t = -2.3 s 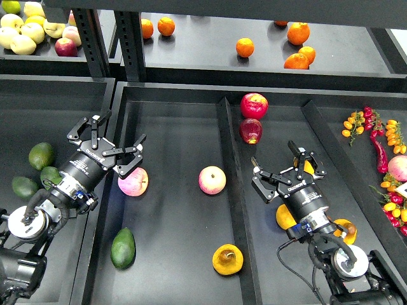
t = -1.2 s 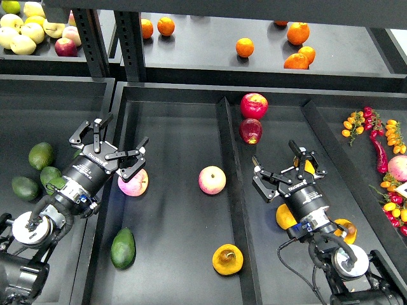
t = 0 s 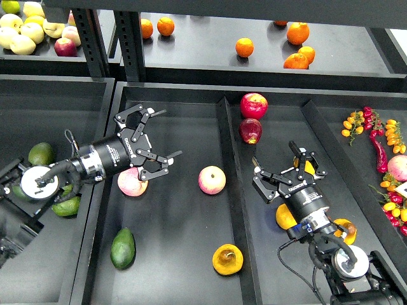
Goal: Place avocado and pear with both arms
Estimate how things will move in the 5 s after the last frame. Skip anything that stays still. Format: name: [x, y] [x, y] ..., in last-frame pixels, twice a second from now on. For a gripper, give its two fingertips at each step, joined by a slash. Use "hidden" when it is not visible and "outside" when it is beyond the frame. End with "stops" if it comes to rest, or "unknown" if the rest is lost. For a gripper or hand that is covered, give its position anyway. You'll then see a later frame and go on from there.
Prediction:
robot's left gripper: [161, 112]/[167, 151] [162, 117]/[141, 146] [146, 168]/[113, 179] [143, 187]/[109, 192] [151, 205]/[117, 205] [153, 226]/[119, 224] [142, 232]/[109, 227] [134, 232]/[101, 228] [127, 238]/[95, 235] [130, 237]/[98, 234] [131, 230]/[99, 227]
robot's right gripper: [288, 150]/[256, 162] [286, 141]/[253, 155] [285, 112]/[251, 126] [284, 107]/[251, 121] [284, 108]/[251, 122] stops

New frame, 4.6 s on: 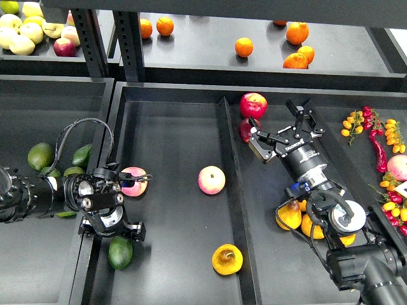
dark green avocado: [121, 250] [121, 250] [121, 250] [121, 250] [121, 250] [127, 254] [134, 256] [144, 231] [147, 180] [120, 170] [85, 172]
bright green avocado: [66, 206] [66, 206] [66, 206] [66, 206] [66, 206] hidden hidden [66, 206] [66, 206] [66, 210] [65, 215]
green avocado: hidden hidden hidden hidden hidden hidden hidden hidden [60, 188] [59, 193] [58, 198]
robot's left gripper: [130, 236]/[98, 233] [131, 230]/[99, 227] [130, 235]/[98, 231] [132, 235]/[100, 232] [138, 243]/[106, 240] [141, 247]/[117, 245] [139, 250]/[132, 250] [148, 210]/[141, 211] [126, 149]/[118, 152] [59, 147]/[51, 151] [59, 164]/[49, 173]

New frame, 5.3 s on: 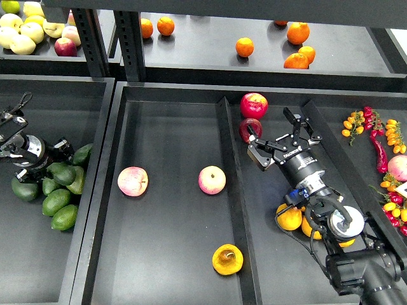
dark green avocado: [61, 173] [57, 179] [55, 184] stops
robot's left gripper: [63, 161]/[43, 177] [66, 156]/[39, 177] [103, 117]/[97, 150] [124, 98]/[137, 131] [129, 93]/[157, 120] [122, 103]/[153, 128] [114, 119]/[146, 139] [122, 139]/[153, 159] [130, 146]/[160, 168] stops
robot's right gripper: [283, 117]/[250, 131] [283, 120]/[250, 134] [283, 118]/[250, 133] [289, 124]/[257, 139] [284, 124]/[253, 144] [267, 148]/[244, 178] [263, 150]/[247, 185] [245, 180]/[246, 217] [229, 213]/[239, 248] [227, 235]/[240, 267] [224, 241]/[237, 271]

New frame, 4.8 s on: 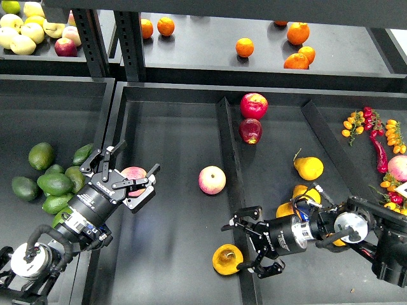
yellow pear: [228, 259] [228, 259] [228, 259] [226, 259] [228, 253] [256, 227] [282, 239] [289, 250] stops
robot's left gripper: [131, 145]/[162, 168] [132, 147]/[162, 170] [133, 148]/[163, 171] [133, 153]/[163, 175] [134, 154]/[164, 177] [135, 156]/[164, 179] [135, 157]/[165, 180] [135, 157]/[165, 180] [135, 157]/[165, 180] [136, 160]/[166, 183] [135, 169]/[164, 191]
robot's right gripper: [222, 237]/[235, 269] [222, 242]/[232, 269] [223, 246]/[229, 263] [223, 253]/[226, 260] [211, 238]/[212, 243] [249, 214]/[249, 220] [283, 241]/[284, 248] [286, 238]/[289, 256] [289, 223]/[292, 249] [281, 139]/[270, 173] [248, 130]/[227, 160]

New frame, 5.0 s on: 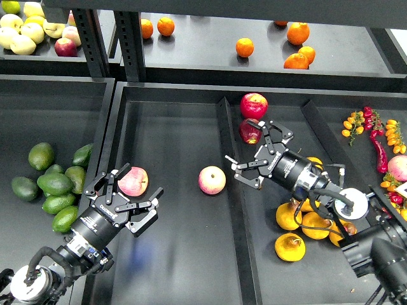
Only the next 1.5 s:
robot's left gripper: [135, 169]/[164, 191] [137, 161]/[165, 183] [139, 169]/[166, 191] [148, 138]/[176, 162]
robot's right gripper: [246, 132]/[225, 161] [263, 156]/[237, 178] [264, 187]/[236, 206] [285, 157]/[251, 171]

